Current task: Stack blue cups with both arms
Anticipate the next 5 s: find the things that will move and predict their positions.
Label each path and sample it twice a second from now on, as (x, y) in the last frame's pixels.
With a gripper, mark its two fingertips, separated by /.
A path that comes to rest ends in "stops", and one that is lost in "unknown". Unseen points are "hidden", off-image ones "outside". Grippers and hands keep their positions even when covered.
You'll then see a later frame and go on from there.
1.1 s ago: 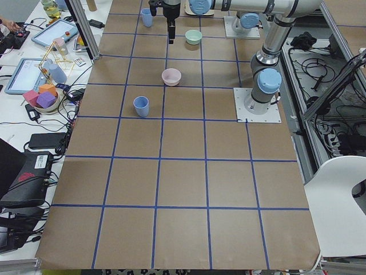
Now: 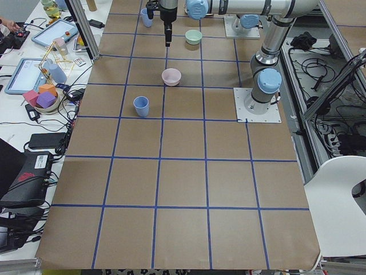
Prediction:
blue cup: (141, 107) (141, 107) (141, 106) (139, 98) (141, 79) (147, 50) (157, 49) (167, 51) (175, 52) stops
left gripper: (168, 46)/(168, 44) (153, 76)/(153, 73) (140, 102)/(141, 98) (139, 93)/(139, 90) (141, 74)/(141, 71) (148, 44)/(148, 42) (155, 42)/(154, 39) (162, 42)/(161, 39) (168, 43)/(167, 39) stops

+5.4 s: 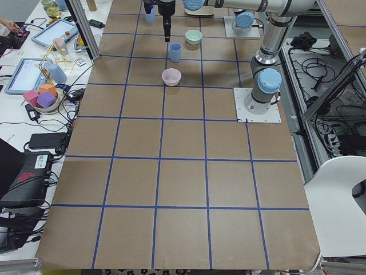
blue cup: (150, 14) (160, 19) (168, 25) (172, 30) (175, 36) (175, 41) (175, 46) stops
right gripper: (150, 9)/(150, 6) (161, 14)/(161, 12) (169, 19)/(169, 17) (172, 25)/(172, 22) (175, 30)/(175, 28) (175, 29)/(175, 27) (175, 28)/(174, 25) outside outside outside outside

